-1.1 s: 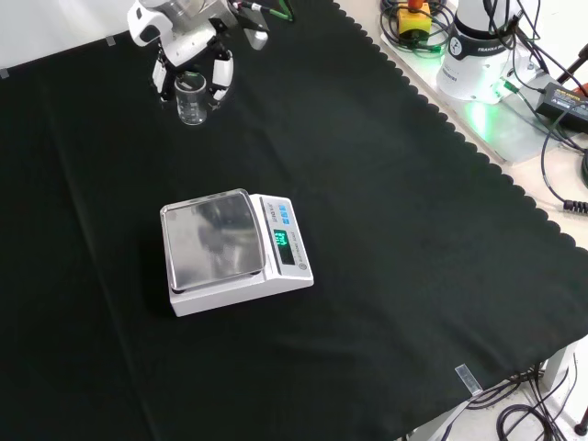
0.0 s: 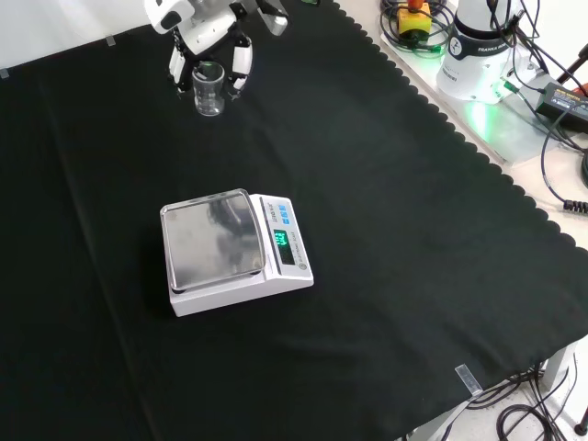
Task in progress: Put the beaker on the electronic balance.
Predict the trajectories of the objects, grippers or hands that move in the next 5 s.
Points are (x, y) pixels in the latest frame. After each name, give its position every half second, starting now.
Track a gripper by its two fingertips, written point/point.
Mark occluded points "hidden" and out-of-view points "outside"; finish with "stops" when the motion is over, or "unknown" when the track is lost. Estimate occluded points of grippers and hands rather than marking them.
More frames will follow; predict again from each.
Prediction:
clear glass beaker: (209, 88) (203, 114) (198, 142) (203, 157) (219, 181) (227, 190) (230, 196) (230, 197) (227, 199) (212, 213) (197, 227)
robot gripper: (186, 96)/(231, 94) (180, 123)/(227, 119) (174, 153)/(222, 148) (180, 170)/(228, 162) (198, 196)/(242, 186) (206, 205)/(248, 194) (210, 213)/(251, 201) (210, 214)/(252, 202) (207, 215)/(248, 203) (191, 228)/(233, 216) (175, 242)/(219, 230)

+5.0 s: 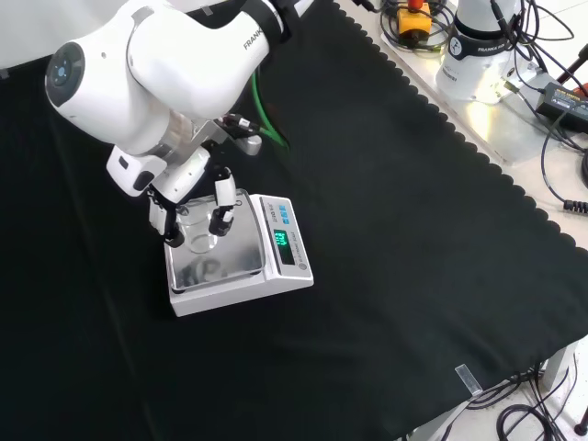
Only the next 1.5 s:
robot gripper: (175, 242)/(219, 230) (164, 242)/(207, 231) (178, 250)/(218, 239) (189, 248)/(235, 236)

